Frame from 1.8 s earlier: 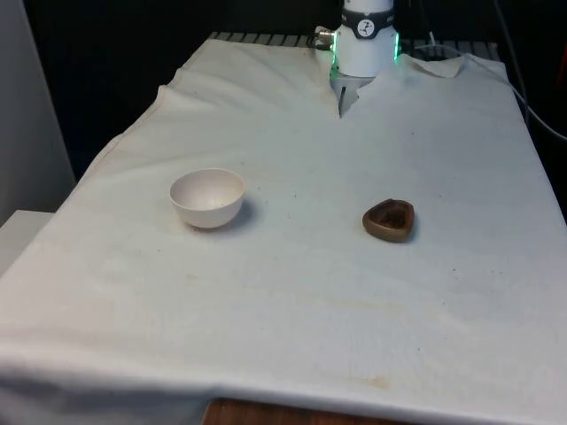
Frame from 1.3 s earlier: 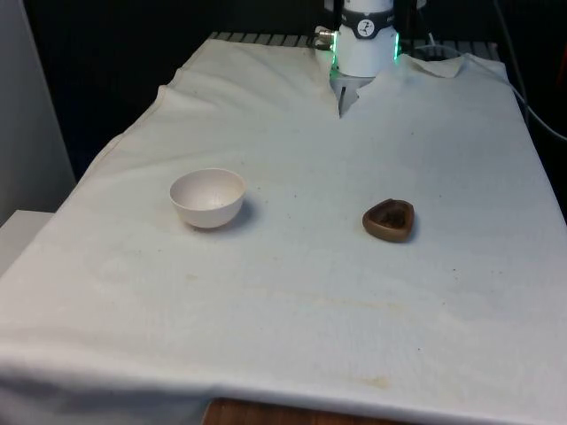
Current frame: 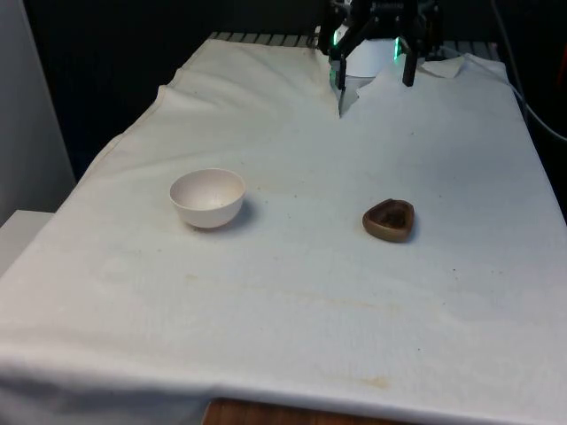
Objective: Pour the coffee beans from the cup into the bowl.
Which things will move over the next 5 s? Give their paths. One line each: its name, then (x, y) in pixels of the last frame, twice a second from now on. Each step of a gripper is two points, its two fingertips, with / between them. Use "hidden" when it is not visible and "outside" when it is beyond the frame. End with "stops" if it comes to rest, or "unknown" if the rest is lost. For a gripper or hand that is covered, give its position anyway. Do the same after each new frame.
black robot gripper: (340, 87)/(408, 84) (342, 107)/(406, 101) (344, 124)/(404, 114) (347, 137)/(402, 124) (349, 150)/(399, 133) (355, 170)/(402, 150) (360, 195)/(403, 171) (366, 214)/(404, 187) (367, 226)/(399, 197) (366, 235)/(394, 204) (365, 242)/(391, 209)

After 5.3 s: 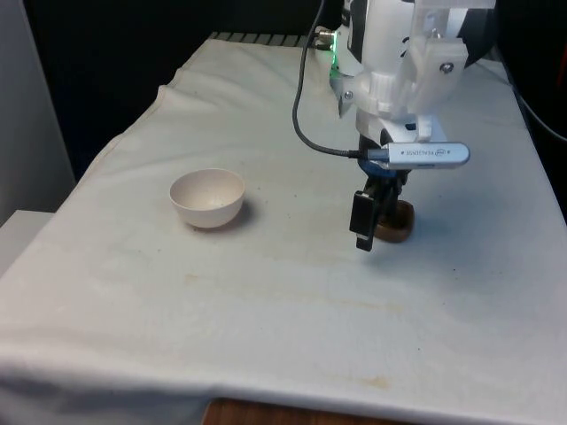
brown wooden cup: (389, 220) (389, 220) (389, 220) (389, 220) (387, 223) (385, 225) (384, 225) (384, 225) (385, 222) (386, 208) (383, 188)
coffee beans: (392, 220) (392, 220) (392, 220) (392, 220) (390, 222) (388, 224) (388, 224) (388, 224) (389, 221) (389, 207) (386, 187)
black robot gripper: (364, 247)/(390, 212) (363, 253)/(389, 216) (366, 254)/(391, 216) (367, 251)/(391, 215) (369, 247)/(389, 216) (372, 243)/(387, 217) (372, 243)/(387, 217) (372, 243)/(387, 217) (372, 239)/(388, 213) (372, 226)/(389, 200) (368, 205)/(386, 180)

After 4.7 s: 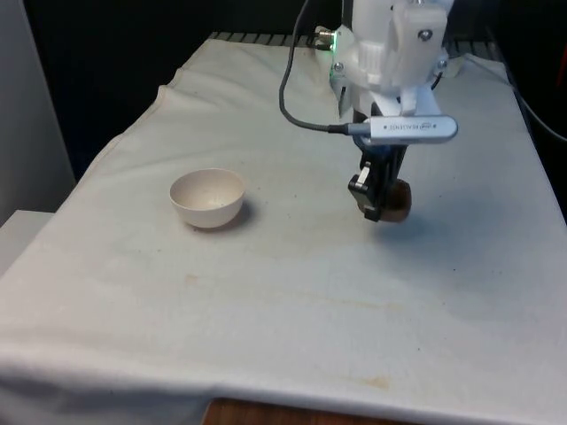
brown wooden cup: (386, 200) (380, 180) (367, 169) (355, 157) (342, 146) (325, 137) (302, 130) (279, 125) (256, 120) (231, 116) (217, 114)
coffee beans: (390, 199) (384, 179) (371, 167) (358, 156) (345, 144) (327, 135) (305, 129) (281, 123) (258, 118) (232, 114) (218, 112)
black robot gripper: (372, 218)/(389, 192) (365, 197)/(384, 172) (349, 184)/(369, 160) (334, 172)/(355, 149) (318, 159)/(341, 137) (298, 148)/(322, 128) (273, 140)/(297, 120) (248, 133)/(272, 115) (223, 127)/(247, 109) (198, 121)/(220, 105) (183, 118)/(206, 103)

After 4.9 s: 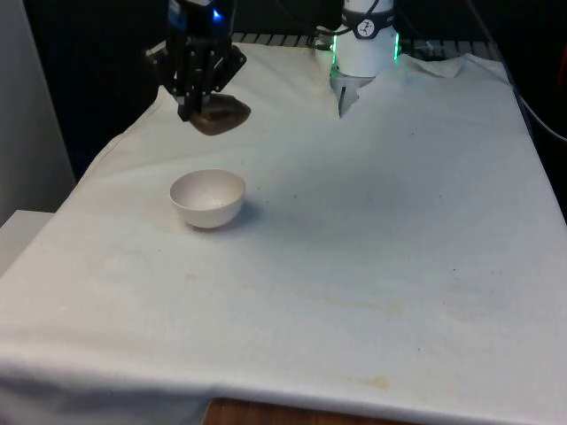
brown wooden cup: (219, 114) (211, 114) (205, 118) (199, 121) (190, 123) (178, 123) (169, 123) (162, 122) (159, 123) (167, 129) (176, 135)
coffee beans: (220, 112) (212, 112) (206, 116) (200, 119) (191, 121) (179, 121) (170, 121) (164, 120) (160, 121) (169, 127) (177, 134)
black robot gripper: (184, 119)/(207, 103) (176, 116)/(199, 102) (170, 117)/(193, 104) (164, 119)/(188, 106) (154, 118)/(178, 107) (144, 115)/(167, 106) (137, 110)/(159, 104) (131, 104)/(154, 101) (129, 101)/(151, 100) (139, 106)/(161, 107) (148, 112)/(169, 113)

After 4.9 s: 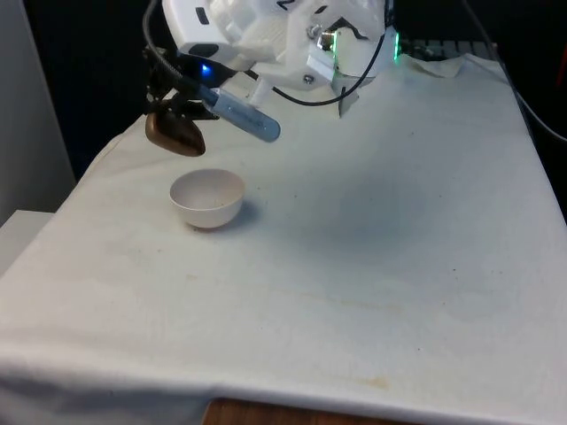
brown wooden cup: (175, 134) (180, 143) (183, 146) (183, 146) (185, 143) (189, 136) (193, 128) (194, 122) (194, 111) (195, 101) (196, 93)
coffee beans: (176, 132) (182, 141) (185, 145) (186, 145) (188, 144) (192, 139) hidden hidden hidden hidden (210, 205)
black robot gripper: (147, 110)/(168, 112) (153, 119)/(174, 120) (157, 122)/(177, 124) (159, 120)/(179, 123) (164, 115)/(183, 120) (171, 106)/(188, 113) (177, 96)/(193, 105) (182, 88)/(197, 99) (186, 77)/(200, 90) (189, 65)/(203, 80) (193, 57)/(206, 73)

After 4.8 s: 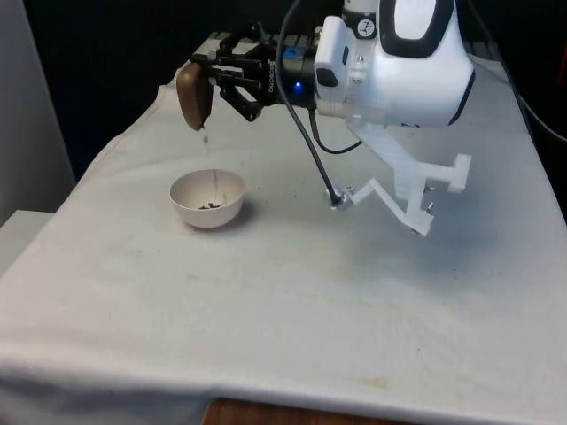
brown wooden cup: (195, 95) (197, 91) (199, 88) (201, 84) (200, 80) (201, 81) (202, 83) (205, 87) (210, 93) (216, 98) (218, 106)
black robot gripper: (191, 58)/(205, 74) (195, 55)/(207, 71) (198, 51)/(210, 67) (200, 47)/(213, 64) (199, 43)/(211, 60) (197, 43)/(210, 60) (195, 46)/(209, 62) (196, 50)/(211, 66) (200, 56)/(214, 71) (204, 62)/(219, 76) (205, 71)/(220, 84)

